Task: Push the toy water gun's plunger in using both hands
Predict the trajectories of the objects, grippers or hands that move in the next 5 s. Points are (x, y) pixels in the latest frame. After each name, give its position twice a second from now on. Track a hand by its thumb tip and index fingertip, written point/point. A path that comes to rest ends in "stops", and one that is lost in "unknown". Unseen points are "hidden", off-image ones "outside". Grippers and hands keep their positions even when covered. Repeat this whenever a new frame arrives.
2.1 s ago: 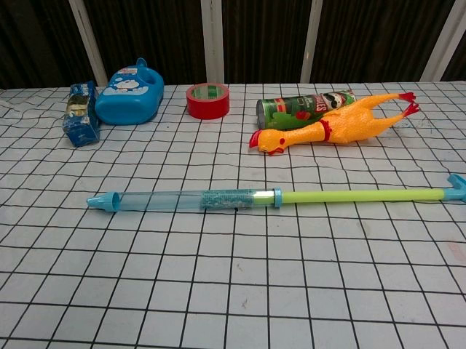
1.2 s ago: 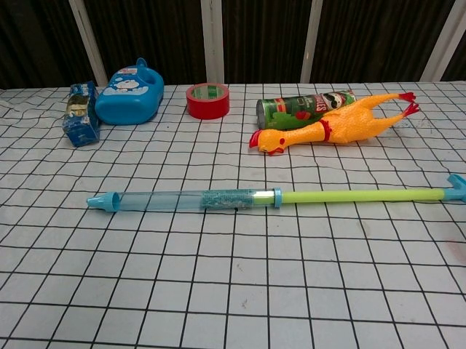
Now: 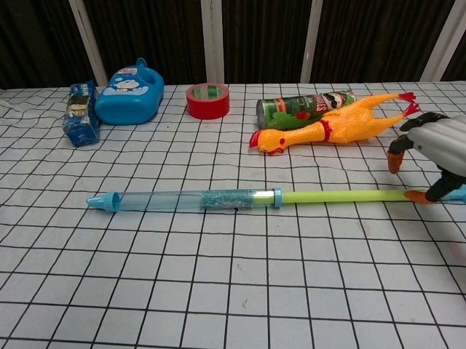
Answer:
blue and green toy water gun: (280, 198) (280, 198) (280, 198) (280, 198) (280, 198) (281, 195) (283, 188) (284, 187) stops
left robot hand: outside outside outside outside outside outside outside (23, 108)/(0, 58) (75, 164)/(101, 106) (125, 182)/(150, 142) (138, 191)/(153, 163)
right robot hand: (406, 194)/(394, 172) (432, 199)/(415, 171) (444, 204)/(432, 181) (441, 205)/(430, 184) (436, 207)/(429, 188) (431, 204)/(429, 189) (429, 201)/(427, 186) (430, 202)/(427, 188) (432, 201)/(429, 187) (435, 199)/(431, 185) (436, 198)/(432, 184)

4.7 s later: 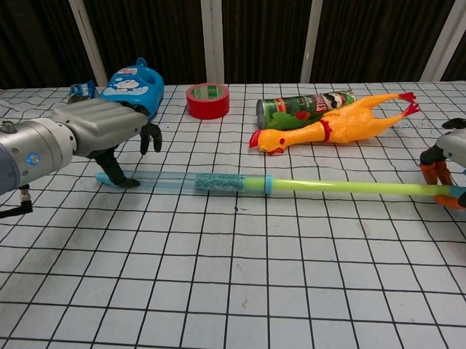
blue and green toy water gun: (287, 185) (287, 185) (286, 187) (282, 180) (279, 177) (276, 175) (271, 175) (265, 174) (263, 176) (263, 179) (269, 197)
left robot hand: (139, 184)/(157, 151) (137, 195)/(150, 170) (140, 193)/(144, 176) (141, 185)/(143, 169) (146, 183)/(148, 166) (152, 182)/(155, 164) (158, 184)/(161, 165) (161, 185)/(164, 165) (163, 186)/(166, 166) (166, 189)/(168, 168) (161, 196)/(175, 156)
right robot hand: (435, 198)/(432, 184) (436, 198)/(432, 184) (435, 200)/(431, 185) (430, 196)/(425, 181) (419, 193)/(415, 178) (405, 190)/(402, 175) (385, 188)/(382, 172) (368, 188)/(365, 171) (360, 190)/(357, 173) (358, 192)/(354, 174) (367, 194)/(352, 164)

